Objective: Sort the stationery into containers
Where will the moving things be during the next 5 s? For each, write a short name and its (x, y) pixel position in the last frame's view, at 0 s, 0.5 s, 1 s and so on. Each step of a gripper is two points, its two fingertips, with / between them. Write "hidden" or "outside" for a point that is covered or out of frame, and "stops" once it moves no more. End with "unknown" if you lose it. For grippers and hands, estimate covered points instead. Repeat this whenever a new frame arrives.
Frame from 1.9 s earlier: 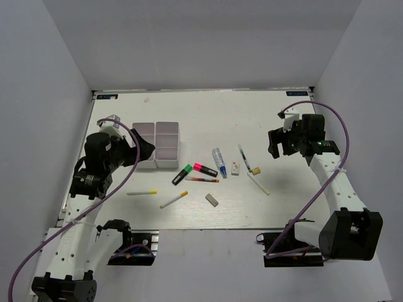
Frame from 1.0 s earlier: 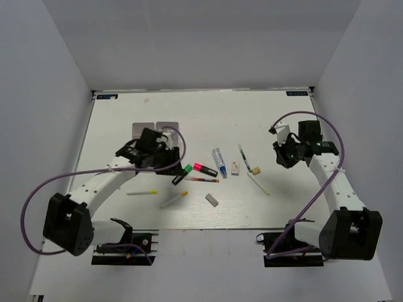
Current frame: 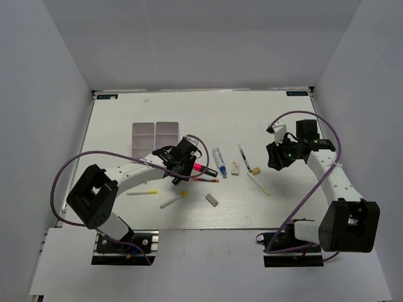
green-capped black highlighter: (182, 175) (182, 175) (187, 175) (193, 176) (199, 176) (201, 176) (204, 171) (205, 162) hidden hidden hidden
pink-capped black highlighter: (205, 170) (205, 170) (209, 171) (212, 173) (216, 174) (219, 174) stops
thin red pen: (202, 179) (202, 180) (206, 182) (211, 184) (216, 186) (218, 186) stops
robot's left gripper: (175, 171)/(185, 175) (178, 173)/(185, 176) (176, 173)/(186, 176) (188, 175)/(194, 178) (195, 175)/(204, 179) (198, 174)/(206, 177) (200, 176)/(205, 179) (198, 143)/(204, 144) (156, 124)/(162, 122) (133, 133)/(138, 128) (131, 130)/(135, 125)
robot's right gripper: (269, 165)/(276, 159) (269, 165)/(276, 159) (268, 168)/(276, 162) (268, 168)/(276, 162) (268, 168)/(275, 162) (268, 169)/(275, 163) (267, 169)/(275, 163) (268, 168)/(269, 167) (266, 168)/(266, 168) stops

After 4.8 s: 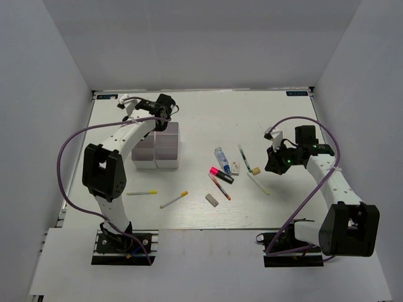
pink-capped black highlighter: (222, 175) (222, 175) (222, 175) (222, 175) (222, 175) (222, 175) (222, 175) (223, 174) (220, 172) (192, 119) (153, 119)
robot's left gripper: (131, 133)/(135, 129) (132, 122)/(135, 117) (133, 128)/(139, 120) (135, 123)/(149, 112) (143, 155)/(162, 151) (137, 176)/(155, 171) (136, 177)/(155, 173) (136, 177)/(154, 173) (136, 177)/(154, 173) (138, 181)/(156, 175) (136, 191)/(154, 183)
robot's right gripper: (266, 169)/(266, 168) (265, 169)/(266, 169) (264, 171)/(266, 168) (254, 172)/(261, 162) (218, 169)/(222, 160) (216, 171)/(220, 163) (217, 176)/(220, 169) (221, 177)/(225, 170) (219, 177)/(221, 172) (187, 120)/(189, 113) (145, 121)/(146, 114)

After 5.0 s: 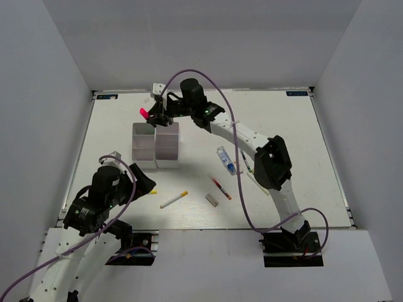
pink-capped black highlighter: (153, 119) (142, 123) (145, 129) (147, 132) (147, 133) (147, 133) (147, 133) (147, 133) (147, 133) (147, 133) hidden
white marker with yellow cap: (142, 193) (142, 193) (142, 193) (142, 193) (142, 193) (142, 193) (142, 193) (142, 193) (142, 193) (136, 175) (154, 139)
robot's left gripper: (136, 191)/(154, 182) (136, 194)/(153, 185) (136, 196)/(153, 186) (142, 197)/(153, 187) (148, 209)/(154, 197) (143, 205)/(148, 187) (143, 201)/(145, 186) (142, 203)/(144, 190) (143, 198)/(144, 192) (136, 182)/(137, 180) (157, 140)/(158, 139)
robot's right gripper: (147, 120)/(147, 114) (137, 124)/(137, 118) (140, 126)/(141, 120) (144, 127)/(146, 116) (176, 103)/(177, 103) (227, 140)/(227, 140) (238, 148)/(238, 148) (240, 149)/(240, 149) (241, 149)/(241, 149) (237, 154)/(243, 148) (237, 155)/(237, 155)

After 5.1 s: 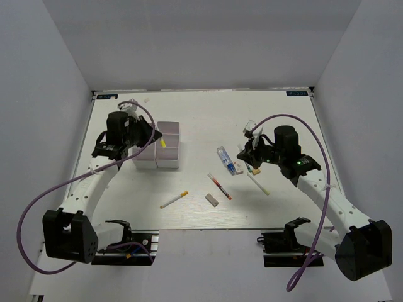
white marker with yellow cap: (158, 132) (163, 110) (166, 112) (169, 121) (169, 125) hidden (164, 133) stops
white marker with orange cap: (174, 199) (174, 199) (174, 199) (174, 199) (174, 199) (174, 199) (174, 199) (174, 199) (174, 199) (180, 199) (185, 174)
robot's left gripper: (159, 134)/(160, 134) (164, 111)/(165, 111) (167, 113)/(168, 113) (169, 121)/(171, 122) (168, 122)/(172, 123) (163, 117)/(175, 121) (141, 143)/(159, 139) (120, 187)/(135, 174) (113, 195)/(127, 181) stops
robot's right gripper: (237, 155)/(237, 155) (237, 159)/(237, 159) (236, 159)/(236, 159) (236, 160)/(236, 160) (236, 160)/(236, 160) (231, 169)/(233, 161) (207, 194)/(201, 179) (173, 204)/(166, 195) (171, 207)/(166, 199) (179, 202)/(178, 201) (192, 194)/(192, 193)

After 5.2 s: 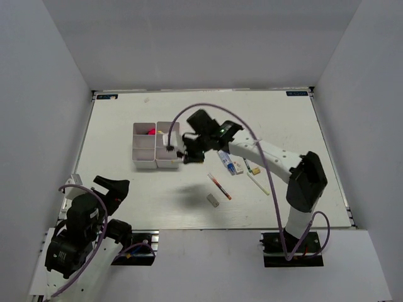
white marker with orange cap: (187, 160) (165, 123) (156, 119) (160, 121) (162, 129) (163, 133) stops
white marker with pale yellow cap: (258, 184) (258, 184) (258, 184) (258, 184) (258, 184) (258, 184) (258, 184) (258, 184) (258, 183) (256, 185) (234, 161)
robot's left gripper: (114, 195)/(127, 180) (116, 194)/(129, 180) (118, 194)/(131, 179) (131, 186)/(146, 174) (141, 178)/(156, 168) (171, 167)/(173, 166) (191, 167)/(203, 165) (199, 173)/(213, 173) (183, 181)/(197, 180) (170, 186)/(184, 184) (158, 192)/(172, 189)
robot's right gripper: (184, 162)/(184, 161) (154, 118)/(155, 117) (154, 117)/(154, 115) (157, 120)/(158, 117) (160, 125)/(160, 120) (200, 109)/(200, 108) (248, 168)/(255, 161) (257, 186)/(264, 178) (252, 182)/(259, 177) (254, 180)/(255, 179) (234, 167)/(235, 165)

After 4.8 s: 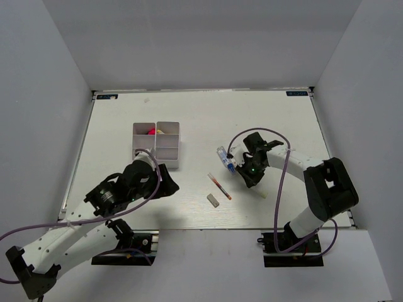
white marker with pale yellow cap: (253, 187) (210, 127) (170, 122) (163, 120) (164, 133) stops
robot's left gripper: (163, 189)/(178, 187) (156, 195)/(171, 191) (154, 197)/(168, 191) (155, 198)/(169, 192) (165, 190)/(179, 185) (194, 180)/(197, 179) (202, 186)/(213, 182) (213, 183)/(222, 178) (216, 181)/(222, 179) (216, 183)/(219, 182) (213, 178)/(214, 178)
robot's right gripper: (248, 185)/(249, 184) (204, 126)/(204, 124) (161, 120)/(161, 118) (155, 117)/(155, 116) (158, 123)/(160, 116) (215, 95)/(215, 95) (253, 139)/(261, 135) (254, 148)/(262, 145) (255, 151)/(263, 148) (255, 151)/(263, 148) (251, 155)/(266, 149)

